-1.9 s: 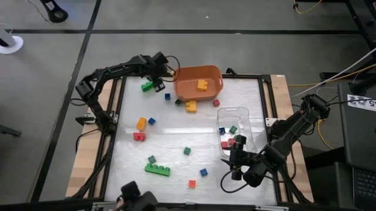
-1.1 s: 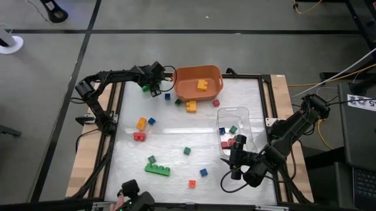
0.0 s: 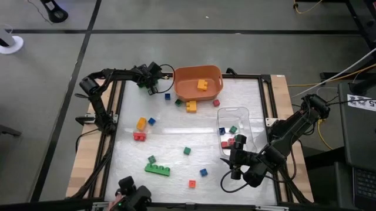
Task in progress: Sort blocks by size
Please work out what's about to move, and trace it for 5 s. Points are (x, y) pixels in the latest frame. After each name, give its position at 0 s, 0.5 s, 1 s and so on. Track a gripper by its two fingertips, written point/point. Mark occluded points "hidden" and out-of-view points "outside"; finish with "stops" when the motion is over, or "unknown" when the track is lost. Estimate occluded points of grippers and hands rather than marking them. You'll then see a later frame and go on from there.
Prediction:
long green brick: (149, 85) (149, 85) (174, 81) (187, 84) (189, 86) (187, 87) (186, 87) (197, 94) stops
robot's left gripper: (149, 81)/(150, 84) (153, 83)/(153, 84) (180, 80)/(181, 80) (191, 80)/(193, 84) (185, 74)/(188, 80) (184, 78)/(187, 83) (184, 78)/(187, 84) (185, 79)/(188, 85) (178, 100)/(180, 107) (179, 122)/(179, 129) (179, 128)/(179, 135)
robot's right gripper: (220, 158)/(222, 148) (220, 158)/(222, 148) (220, 157)/(222, 147) (217, 163)/(219, 153) (206, 168)/(207, 158) (204, 166)/(205, 157) (194, 116)/(199, 108) (187, 113)/(190, 105) (197, 154)/(195, 145) (204, 174)/(201, 164) (205, 177)/(203, 168)

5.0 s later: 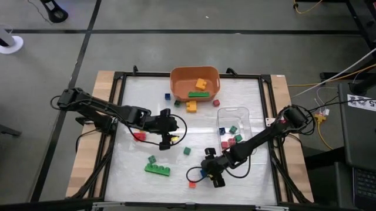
blue cube: (203, 172) (203, 172) hidden hidden hidden (224, 139) (225, 138) (226, 137) stops
green cube: (187, 151) (187, 151) (187, 151) (187, 151) (187, 151) (187, 151) (187, 151) (187, 151) (193, 149) (210, 131) (222, 127)
robot's left gripper: (179, 128)/(179, 135) (178, 129)/(179, 136) (179, 130)/(179, 138) (180, 130)/(180, 138) (181, 131)/(181, 138) (188, 140)/(186, 148) (188, 146)/(186, 153) (189, 147)/(187, 153) (193, 148)/(192, 152) (212, 129)/(211, 134) (227, 126)/(226, 131)
robot's right gripper: (205, 177)/(203, 168) (203, 176)/(202, 167) (202, 175)/(201, 170) (208, 165)/(206, 160) (225, 144)/(225, 138) (230, 144)/(229, 136) (232, 147)/(232, 137) (231, 148)/(231, 138) (234, 149)/(233, 139) (237, 156)/(237, 146) (235, 155)/(235, 145)

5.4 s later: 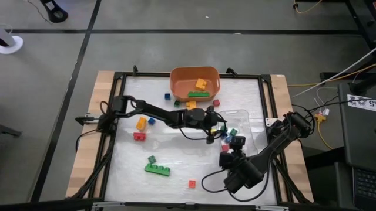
orange-red cube: (192, 184) (192, 184) (192, 184) (192, 184) (192, 184) (196, 179) (210, 159) hidden hidden hidden hidden
robot's left gripper: (227, 123)/(227, 131) (197, 127)/(196, 135) (179, 137)/(177, 145) (176, 141)/(175, 149) (176, 144)/(174, 152) (173, 145)/(171, 153) (162, 150)/(160, 158) (161, 153)/(159, 160) (160, 154)/(158, 162) (161, 162)/(158, 170) (161, 166)/(158, 173)
robot's right gripper: (228, 154)/(229, 145) (201, 188)/(201, 176) (190, 195)/(191, 184) (189, 187)/(190, 177) (190, 189)/(191, 179) (191, 185)/(192, 179) (205, 161)/(206, 155) (222, 145)/(223, 139) (234, 143)/(234, 136) stops

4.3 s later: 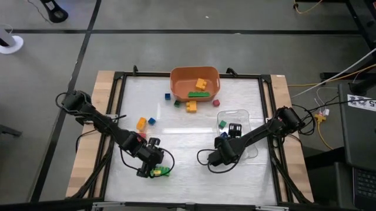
long green studded brick: (157, 170) (157, 170) (157, 170) (166, 163) (189, 130) (193, 84) (190, 78) (189, 79) (188, 82) stops
robot's left gripper: (159, 158)/(156, 166) (161, 165)/(158, 173) (160, 165)/(158, 173) (168, 164)/(166, 170) (192, 123)/(191, 129) (192, 80)/(193, 86) (190, 76)/(191, 82) (190, 73)/(192, 80) stops
robot's right gripper: (234, 144)/(235, 134) (234, 145)/(235, 134) (234, 145)/(235, 134) (222, 141)/(223, 130) (226, 117)/(230, 105) (226, 93)/(233, 83) (219, 91)/(227, 85) (217, 97)/(224, 91) (216, 102)/(223, 96) (212, 105)/(219, 98) (214, 104)/(219, 99)

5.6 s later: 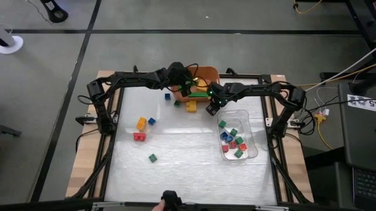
red cube: hidden hidden (221, 116) (230, 134) (234, 144) (236, 147) stops
blue cube: (152, 121) (152, 121) (152, 121) (152, 121) hidden hidden hidden hidden (193, 127) (204, 129) (216, 131)
robot's left gripper: (190, 75)/(193, 83) (188, 80)/(191, 89) (173, 104)/(175, 113) (156, 113)/(160, 121) (150, 117)/(155, 125) (150, 118)/(155, 125) (151, 119)/(155, 125) (160, 121)/(162, 124) (188, 125)/(190, 128) (210, 122)/(210, 126) (229, 125)/(230, 132)
robot's right gripper: (213, 107)/(216, 104) (214, 105)/(216, 102) (219, 118)/(220, 114) (233, 135)/(234, 129) (238, 140)/(239, 134) (238, 142)/(239, 132) (238, 142)/(239, 132) (238, 142)/(239, 132) (238, 141)/(239, 132) (236, 138)/(237, 128) (234, 132)/(235, 121)

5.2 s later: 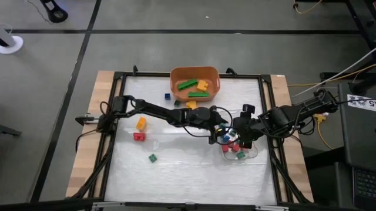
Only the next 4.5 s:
dark blue cube: (167, 97) (167, 97) (167, 97) hidden hidden hidden hidden (173, 98) (198, 117) (217, 128)
robot's left gripper: (228, 123)/(229, 131) (196, 100)/(197, 107) (165, 89)/(167, 96) (165, 92)/(166, 98) (169, 94)/(170, 100) (168, 95)/(168, 101) (168, 94)/(168, 99) (175, 97)/(175, 102) (200, 115)/(199, 120) (228, 127)/(227, 133)

